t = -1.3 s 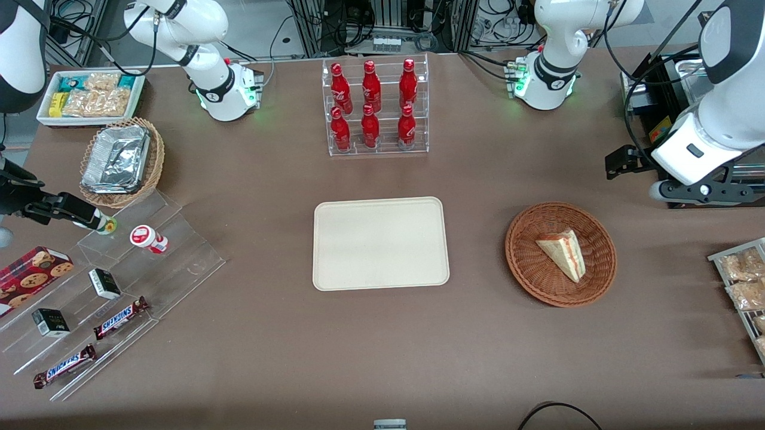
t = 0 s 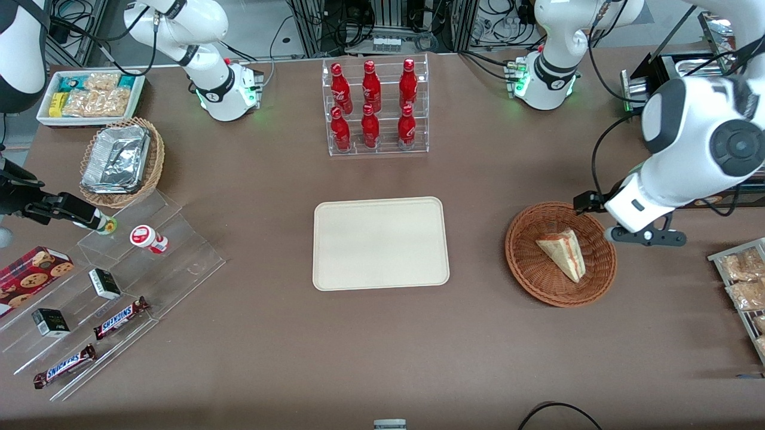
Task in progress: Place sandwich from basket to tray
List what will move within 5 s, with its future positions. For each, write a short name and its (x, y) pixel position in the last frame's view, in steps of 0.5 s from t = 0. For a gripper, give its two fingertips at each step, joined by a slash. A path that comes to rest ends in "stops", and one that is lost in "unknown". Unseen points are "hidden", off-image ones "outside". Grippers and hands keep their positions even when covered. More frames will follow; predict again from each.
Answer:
triangular sandwich: (564, 253) (564, 253) (564, 253) (564, 253) (564, 253) (564, 253) (562, 253) (559, 253) (538, 252) (487, 250) (436, 247)
gripper: (579, 212)/(620, 215) (565, 226)/(602, 229) (561, 235)/(596, 230) (561, 250)/(587, 231) (557, 249)/(582, 230) (551, 250)/(576, 232) (555, 247)/(568, 238) (563, 244)/(569, 241) (540, 240)/(545, 238) (483, 232)/(489, 231) (431, 230)/(437, 229)

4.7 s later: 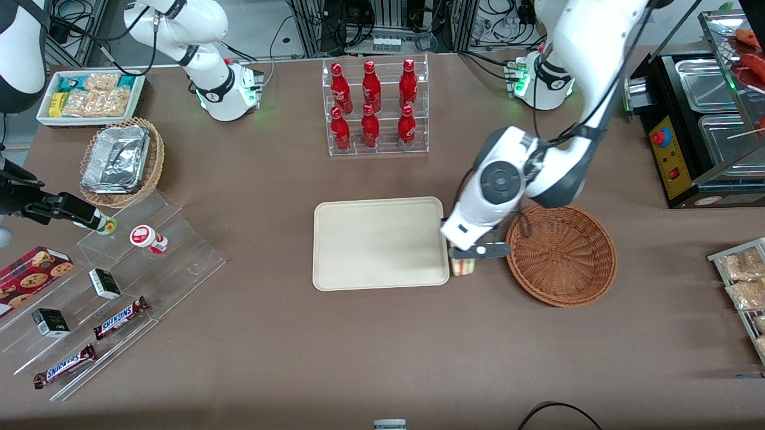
triangular sandwich: (464, 250) (416, 244) (386, 238) stops
gripper: (461, 232)/(467, 231) (412, 228)/(417, 228) (382, 221)/(387, 220) (380, 221)/(385, 221) (380, 224)/(385, 223) (376, 226)/(388, 224) (364, 228)/(396, 221) (374, 225)/(409, 220) (427, 236)/(467, 232) (488, 230)/(530, 231) (527, 216)/(570, 218)

